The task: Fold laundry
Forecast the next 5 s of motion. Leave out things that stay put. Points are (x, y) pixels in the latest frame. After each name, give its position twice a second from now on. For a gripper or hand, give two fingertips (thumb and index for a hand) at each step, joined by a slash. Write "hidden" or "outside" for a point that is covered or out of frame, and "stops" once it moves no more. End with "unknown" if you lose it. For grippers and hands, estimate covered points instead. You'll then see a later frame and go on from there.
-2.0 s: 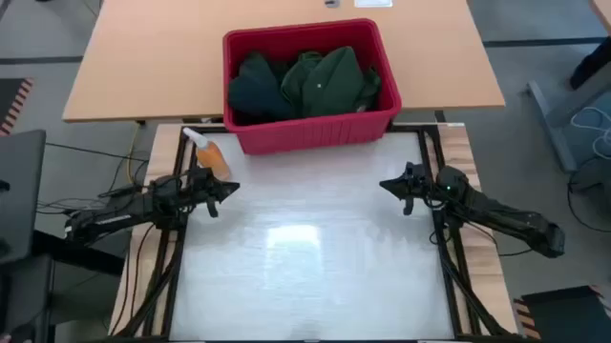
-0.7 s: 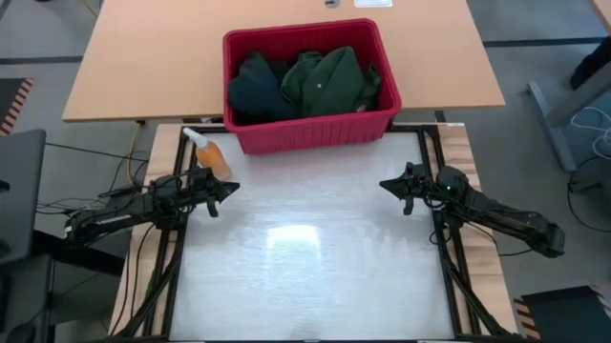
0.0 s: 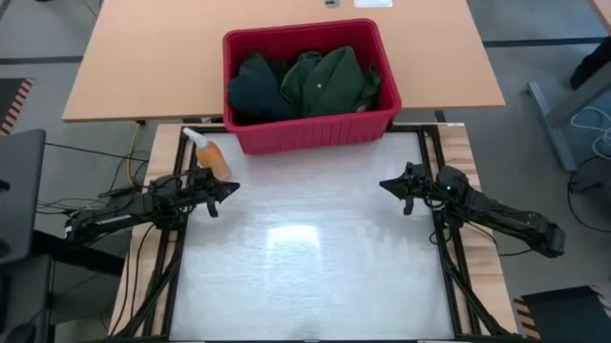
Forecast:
dark navy trousers: (258, 91) (258, 91) (258, 91) (258, 91) (258, 91) (258, 91) (258, 91) (257, 91) (256, 90) (264, 83) (295, 80)
left gripper: (240, 184)/(240, 186) (240, 189)/(240, 192) (241, 189)/(241, 192) (250, 172)/(250, 174) (269, 161)/(269, 164) (252, 143)/(254, 152) (247, 141)/(253, 155) stops
right gripper: (379, 182)/(379, 185) (379, 182)/(379, 185) (379, 181)/(379, 184) (382, 170)/(382, 173) (368, 136)/(368, 140) (308, 104)/(308, 113) (274, 94)/(274, 108) (266, 95)/(266, 106) (259, 94)/(259, 103) (273, 78)/(273, 82) (317, 40)/(317, 44)
human hand: outside outside outside outside outside outside (299, 332)/(300, 314) (294, 326)/(296, 308) (291, 321)/(292, 302) (304, 319)/(309, 305) outside

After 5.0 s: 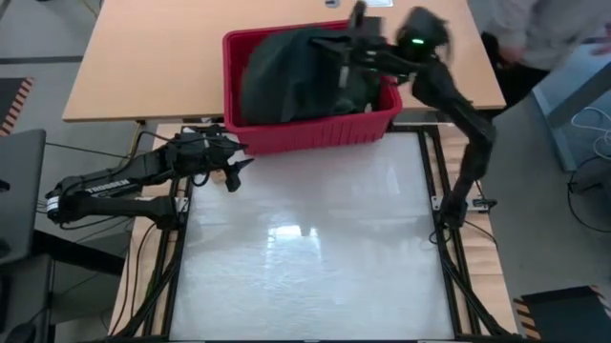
dark navy trousers: (291, 76) (336, 139) (348, 210) (348, 222) (347, 225) (345, 223) (345, 222) (345, 222) (341, 219) (338, 215) (336, 214)
left gripper: (248, 146)/(254, 159) (251, 147)/(256, 161) (266, 160)/(270, 174) (294, 197)/(295, 213) (301, 213)/(305, 232) (296, 217)/(307, 235) (296, 220)/(310, 236) (297, 222)/(312, 237) (293, 217)/(310, 230) (290, 212)/(307, 223) (292, 212)/(306, 221)
right gripper: (310, 38)/(310, 42) (389, 89)/(389, 93) (367, 170)/(368, 173) (349, 184)/(350, 188) (343, 184)/(344, 188) (344, 179)/(345, 183) (345, 179)/(346, 183) (345, 179)/(346, 183) (343, 177)/(344, 180) stops

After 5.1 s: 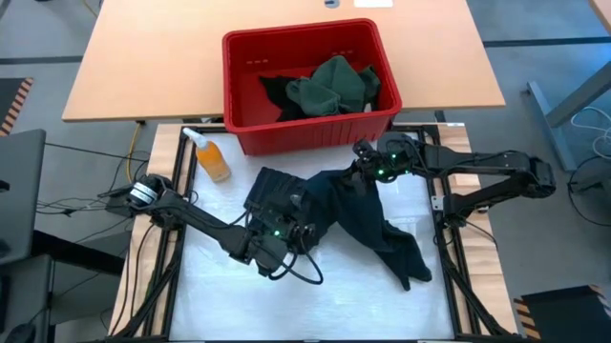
dark navy trousers: (336, 214) (336, 215) (332, 217) (325, 229) (325, 230) (325, 230) (324, 229) (322, 220) (319, 204) (316, 189) (319, 180)
left gripper: (293, 212)/(305, 221) (300, 213)/(307, 219) (296, 204)/(303, 214) (274, 189)/(284, 210) (265, 195)/(275, 212) (254, 201)/(264, 215) (249, 205)/(258, 216) (251, 204)/(262, 217) (256, 200)/(272, 216) (262, 195)/(281, 216) (269, 189)/(288, 209)
right gripper: (341, 174)/(342, 178) (341, 174)/(342, 178) (339, 171)/(341, 175) (339, 169)/(340, 176) (314, 206)/(317, 216) (309, 220)/(315, 236) (304, 227)/(309, 243) (307, 212)/(311, 224) (319, 185)/(321, 194) (330, 158)/(332, 163) (339, 144)/(340, 148)

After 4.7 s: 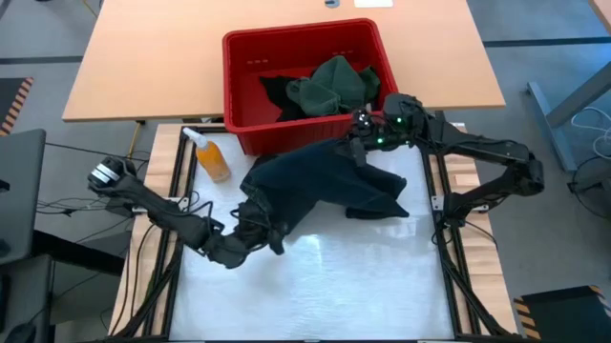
dark navy trousers: (315, 183) (321, 178) (327, 174) (326, 171) (317, 171) (322, 175) (329, 170) (331, 166) (331, 165) stops
left gripper: (264, 193)/(284, 215) (271, 186)/(290, 205) (278, 178)/(295, 194) (282, 166)/(296, 181) (275, 156)/(285, 177) (269, 153)/(271, 171) (259, 154)/(262, 172) (266, 160)/(269, 177) (279, 158)/(283, 176) (281, 148)/(288, 164) (281, 138)/(289, 150)
right gripper: (335, 147)/(336, 151) (341, 143)/(342, 146) (347, 138)/(347, 142) (348, 133)/(349, 137) (353, 120)/(354, 124) (358, 117)/(359, 121) stops

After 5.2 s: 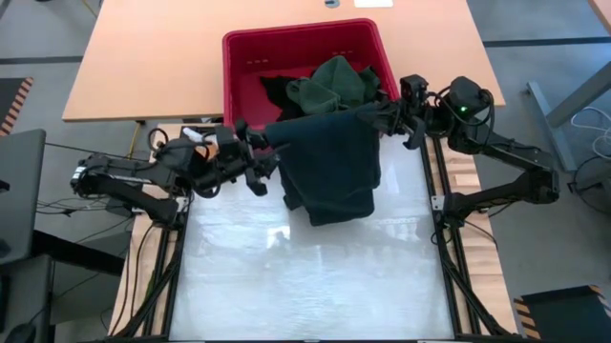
dark navy trousers: (327, 161) (323, 160) (318, 164) (312, 172) (310, 175) (307, 176) (304, 176) (302, 181) (300, 187) stops
left gripper: (282, 135)/(290, 145) (277, 122)/(284, 129) (275, 122)/(279, 126) (276, 131)/(279, 135) (281, 140)/(282, 145) (280, 141)/(282, 146) (280, 142)/(282, 147) (281, 145)/(283, 150) (281, 149)/(284, 153) stops
right gripper: (356, 113)/(357, 117) (357, 120)/(358, 124) (357, 129)/(357, 139) (355, 136)/(354, 151) (355, 136)/(355, 149) (359, 136)/(358, 149) (362, 136)/(362, 149) (371, 127)/(371, 145) (381, 118)/(380, 141) (334, 130)/(337, 152) (332, 139)/(336, 161)

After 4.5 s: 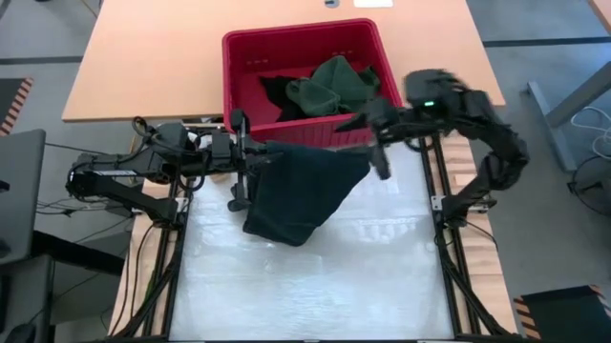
dark navy trousers: (300, 189) (299, 190) (298, 191) (297, 192) (297, 191) (298, 191) (299, 196) (303, 200) stops
left gripper: (282, 151)/(284, 154) (282, 151)/(284, 155) (282, 152)/(285, 156) (283, 152)/(285, 157) (283, 152)/(285, 156) (283, 152)/(286, 158) (279, 148)/(281, 166) (263, 141)/(264, 161) (269, 148)/(267, 176) (284, 151)/(282, 177) (290, 162)/(289, 175)
right gripper: (334, 130)/(337, 152) (332, 139)/(336, 161) (330, 149)/(335, 170) (330, 158)/(336, 178) (335, 160)/(339, 176) (339, 165)/(341, 171) stops

